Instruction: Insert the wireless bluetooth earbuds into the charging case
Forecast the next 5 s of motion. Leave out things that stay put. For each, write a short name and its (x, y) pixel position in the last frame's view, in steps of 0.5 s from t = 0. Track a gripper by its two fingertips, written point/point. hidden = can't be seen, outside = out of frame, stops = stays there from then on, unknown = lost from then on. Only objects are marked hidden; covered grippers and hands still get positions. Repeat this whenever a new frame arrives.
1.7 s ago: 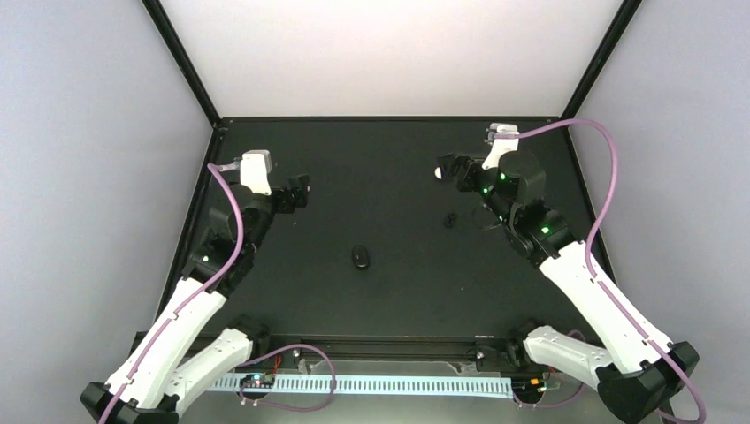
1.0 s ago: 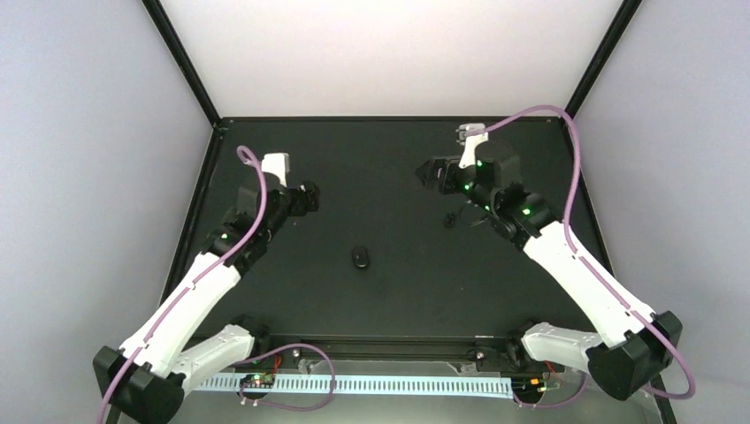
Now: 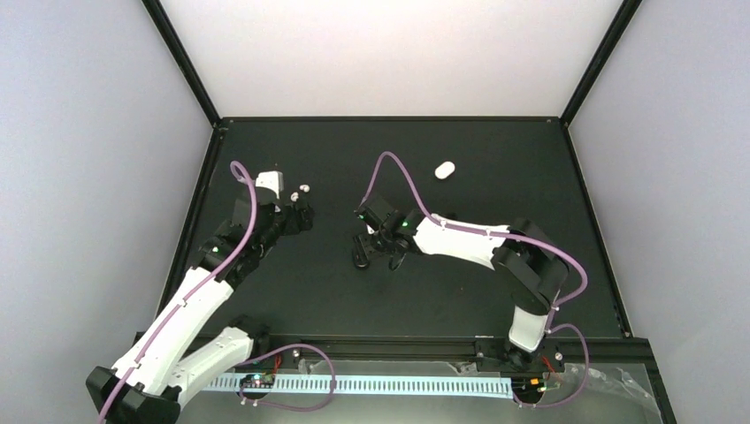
black earbud charging case: (361, 258) (361, 258) (361, 258) (361, 258) (361, 258) (361, 257) (361, 256) (379, 254) (391, 251) (402, 248) (404, 248)
left gripper: (312, 211)/(311, 227) (309, 215)/(308, 231) (309, 216)/(307, 232) (311, 216)/(309, 232) (312, 216)/(310, 232) (313, 216)/(311, 232) (314, 216)/(311, 232) (323, 217)/(321, 233) (352, 230)/(351, 241) (380, 242)/(381, 250) (395, 241)/(394, 251)
right gripper: (360, 259)/(354, 239) (359, 265)/(349, 245) (360, 267)/(351, 249) (363, 268)/(354, 251) (362, 267)/(355, 252) (361, 266)/(355, 251) (362, 265)/(357, 250) (381, 264)/(375, 248) (391, 260)/(391, 245) (401, 256)/(406, 242) (403, 255)/(407, 241)

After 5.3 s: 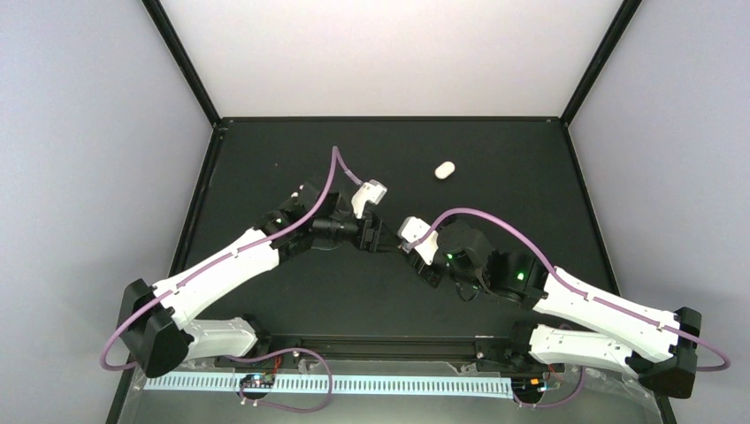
black earbud charging case: (404, 247) (404, 247) (404, 246) (403, 246) (402, 245) (395, 241) (368, 230) (364, 244) (358, 255) (364, 253) (366, 227)
left gripper: (402, 240)/(400, 251) (407, 240)/(404, 251) (408, 241)/(405, 249) (407, 241)/(404, 249) (405, 240)/(403, 249) (399, 237)/(397, 247) (369, 229)/(370, 241) (367, 242)/(365, 256) (363, 252)/(361, 265) (368, 248)/(367, 263) (369, 223)/(370, 237)
right gripper: (403, 255)/(408, 241) (403, 255)/(408, 241) (403, 254)/(408, 240) (401, 258)/(409, 238) (399, 262)/(410, 235) (395, 265)/(413, 229) (394, 237)/(424, 202) (392, 257)/(411, 210) (388, 237)/(417, 196) (401, 235)/(435, 203) (417, 217)/(444, 197)

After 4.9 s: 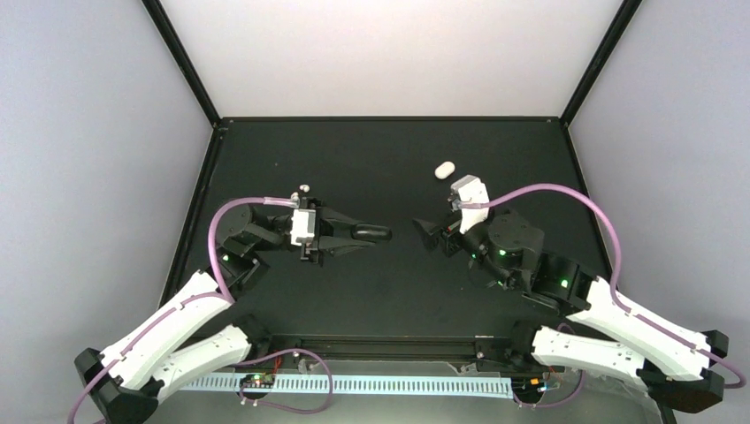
black earbud charging case: (371, 233) (344, 203) (351, 230) (353, 237) (355, 243) (355, 248) stops
left gripper: (375, 228)/(375, 244) (346, 202)/(348, 213) (354, 228)/(354, 242) (356, 235)/(355, 249) (357, 241)/(356, 255) (358, 247)/(357, 261) (356, 247)/(356, 261) (355, 246)/(355, 261) (355, 249)/(355, 264) stops
right gripper: (411, 219)/(446, 199) (442, 210)/(436, 190) (435, 213)/(465, 193) (411, 229)/(437, 200) (386, 245)/(408, 206) (364, 259)/(381, 212) (361, 257)/(381, 211) (361, 255)/(382, 210) (364, 245)/(388, 203) (363, 248)/(381, 207) (358, 251)/(367, 221)

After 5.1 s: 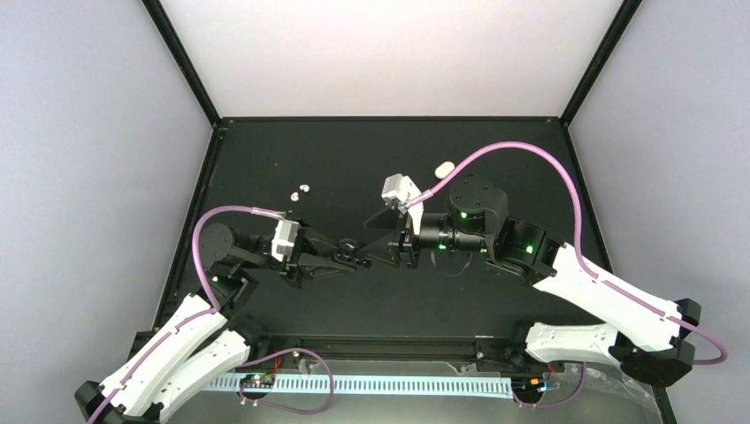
black earbud charging case: (353, 253) (352, 253) (352, 254) (354, 254) (361, 243) (374, 222) (382, 215) stops
left gripper: (354, 254)/(354, 271) (353, 254)/(354, 271) (353, 255)/(354, 272) (351, 249)/(353, 274) (352, 235)/(355, 274) (362, 224)/(364, 262) (372, 215)/(374, 242) (377, 213)/(379, 233) stops
right gripper: (356, 251)/(363, 225) (356, 249)/(359, 237) (356, 247)/(357, 239) (356, 246)/(357, 241) (363, 235)/(364, 232) (377, 215)/(379, 211) (384, 210)/(387, 205) stops

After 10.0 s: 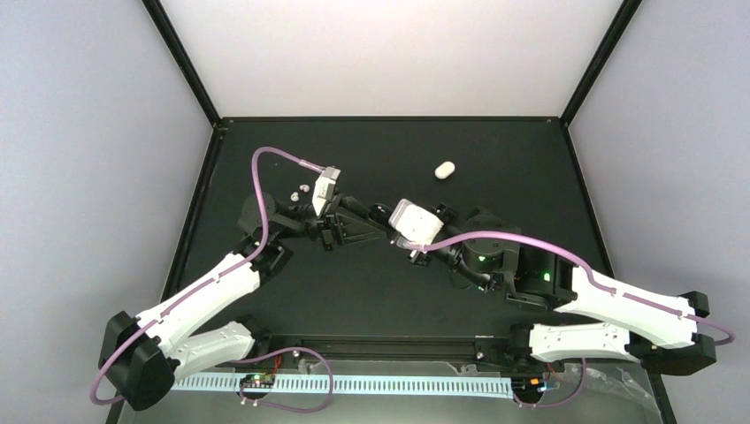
black earbud charging case: (382, 217) (375, 231) (352, 246) (354, 213) (341, 220) (339, 228) (341, 234) stops
left gripper: (383, 224)/(386, 235) (375, 235)/(376, 248) (358, 247)/(359, 260) (355, 216)/(357, 228) (344, 224)/(347, 235) (342, 231)/(345, 243) (344, 236)/(347, 249) stops
right gripper: (384, 218)/(397, 200) (390, 221)/(416, 183) (394, 214)/(418, 176) (435, 212)/(424, 192) (444, 218)/(441, 200) (448, 223)/(446, 209) (451, 227)/(445, 217) (448, 227)/(440, 217) (447, 225)/(437, 210) (448, 225)/(441, 208) (447, 225)/(435, 210)

